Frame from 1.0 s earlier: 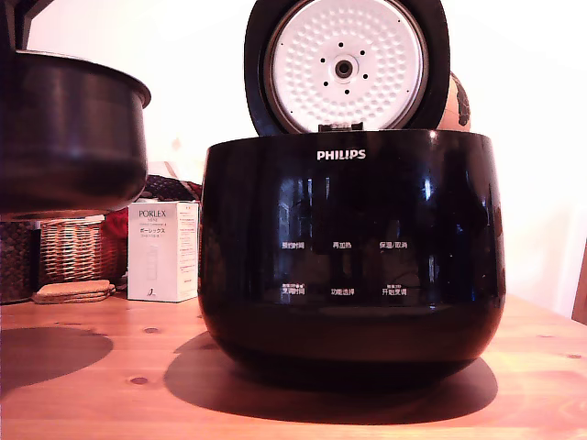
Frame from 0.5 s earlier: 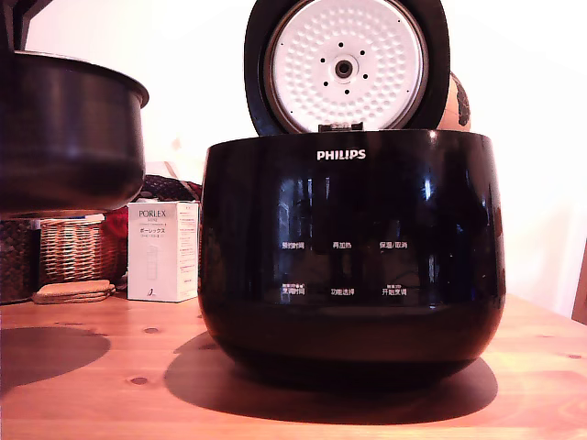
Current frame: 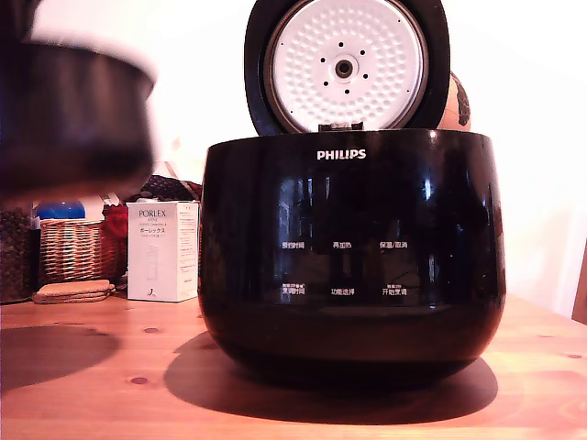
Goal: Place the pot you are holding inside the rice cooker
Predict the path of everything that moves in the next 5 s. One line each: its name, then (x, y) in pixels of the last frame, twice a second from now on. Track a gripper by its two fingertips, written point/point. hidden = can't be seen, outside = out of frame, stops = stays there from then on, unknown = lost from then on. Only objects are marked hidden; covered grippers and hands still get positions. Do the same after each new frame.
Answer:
black inner pot: (53, 122) (146, 45) (222, 57) (300, 60) (332, 85) (337, 106) (346, 148) (348, 170) (348, 175) (348, 182) (347, 194)
black robot gripper: (7, 91)/(17, 87) outside outside (299, 20)/(308, 18) (301, 55)/(310, 53) (296, 85)/(306, 82) (291, 126)/(302, 122) (283, 143)/(295, 139) (283, 148)/(295, 145) (283, 149)/(296, 145) (271, 145)/(287, 140)

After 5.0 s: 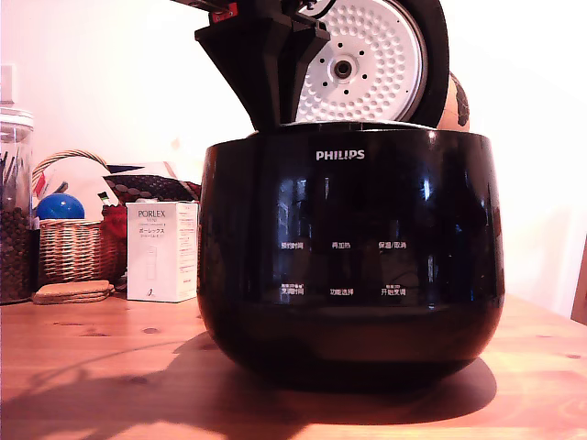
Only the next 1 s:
black robot gripper: (271, 145)/(287, 140) (270, 109)/(281, 106) (218, 113)/(223, 110)

